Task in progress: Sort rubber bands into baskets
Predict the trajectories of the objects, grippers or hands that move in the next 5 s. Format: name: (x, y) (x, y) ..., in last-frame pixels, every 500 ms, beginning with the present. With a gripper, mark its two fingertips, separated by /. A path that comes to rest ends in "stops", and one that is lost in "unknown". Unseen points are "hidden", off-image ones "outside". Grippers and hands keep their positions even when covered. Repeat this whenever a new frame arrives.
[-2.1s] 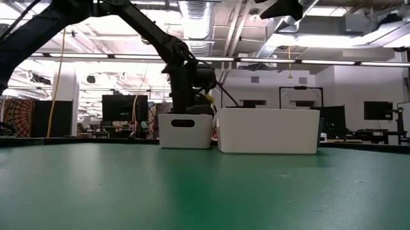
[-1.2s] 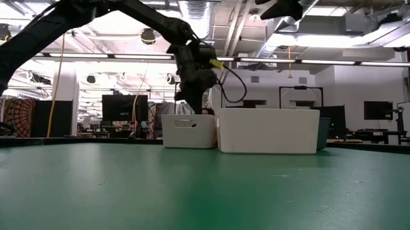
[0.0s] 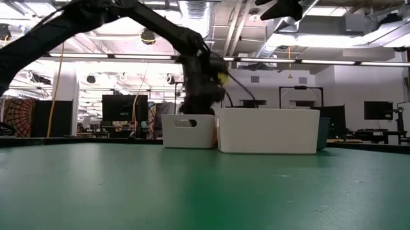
orange rubber band: hidden hidden hidden hidden hidden (188, 120) (192, 114) (193, 111) (201, 106) stops
light blue rubber band: hidden hidden hidden hidden hidden (187, 118) (188, 114) (187, 109) (193, 103) (194, 102) (186, 116)
robot's left gripper: (197, 130)/(202, 127) (186, 137)/(192, 139) (183, 145)/(190, 146) (186, 148)/(186, 148) (190, 131)/(190, 131) (190, 111)/(190, 111) (194, 106)/(194, 106) (195, 100)/(195, 100) (204, 90)/(204, 90) (202, 90)/(202, 90) (190, 101)/(191, 99)
robot's right gripper: (257, 6)/(261, 20) (257, 5)/(262, 20) (257, 6)/(262, 20) (257, 7)/(262, 21) (257, 7)/(262, 21) (244, 26)/(249, 37) (211, 80)/(220, 87) (196, 94)/(205, 101) (197, 96)/(206, 100) (203, 98)/(204, 99) (201, 98)/(201, 98)

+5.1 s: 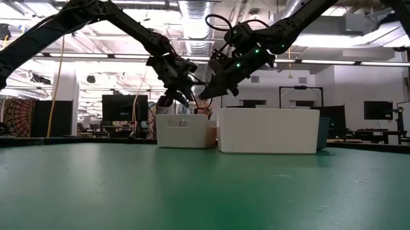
small white basket with handle slot: (183, 131) (183, 131) (183, 131) (183, 131) (183, 131) (183, 131) (183, 131) (183, 131) (186, 132) (195, 132) (195, 132)
orange rubber band: (202, 109) (205, 93) (254, 97) hidden hidden hidden hidden hidden hidden hidden hidden
robot's left gripper: (189, 104)/(191, 100) (188, 107)/(194, 99) (189, 103)/(195, 98) (195, 90)/(201, 86) (207, 86)/(212, 83) (201, 95)/(206, 92) (169, 89)/(175, 86) (164, 98)/(168, 94) (156, 119)/(162, 114) (171, 118)/(176, 113) (177, 99)/(182, 94)
robot's right gripper: (202, 98)/(202, 98) (207, 88)/(207, 88) (247, 87)/(247, 87) (259, 114)/(260, 120) (278, 104)/(281, 112) (292, 92)/(298, 101) (269, 81)/(275, 92) (275, 88)/(281, 95) (286, 98)/(293, 105) (292, 111)/(299, 116) (289, 105)/(298, 111)

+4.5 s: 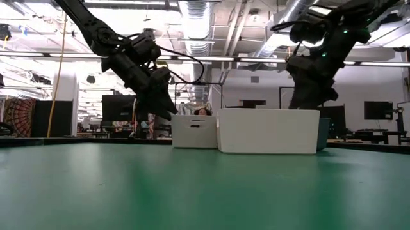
robot's left gripper: (171, 118)/(176, 113) (177, 99)/(182, 94) (194, 88)/(197, 84) (194, 64)/(197, 59) (183, 68)/(188, 63) (190, 48)/(191, 44) (189, 27)/(189, 23) (179, 21)/(179, 18) (154, 62)/(154, 59) (134, 78)/(134, 74) (120, 83)/(120, 80)
robot's right gripper: (292, 111)/(299, 116) (289, 105)/(298, 111) (287, 111)/(295, 115) (272, 79)/(279, 89) (284, 44)/(287, 56) (296, 36)/(297, 48) (298, 29)/(297, 45) (304, 37)/(302, 52) (311, 48)/(307, 63) (319, 41)/(313, 56) (322, 40)/(316, 55)

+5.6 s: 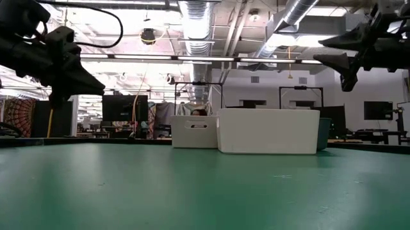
robot's left gripper: (104, 93)/(105, 90) (102, 98)/(104, 96) stops
robot's right gripper: (319, 45)/(314, 58) (315, 63)/(313, 75) (315, 68)/(314, 79) stops

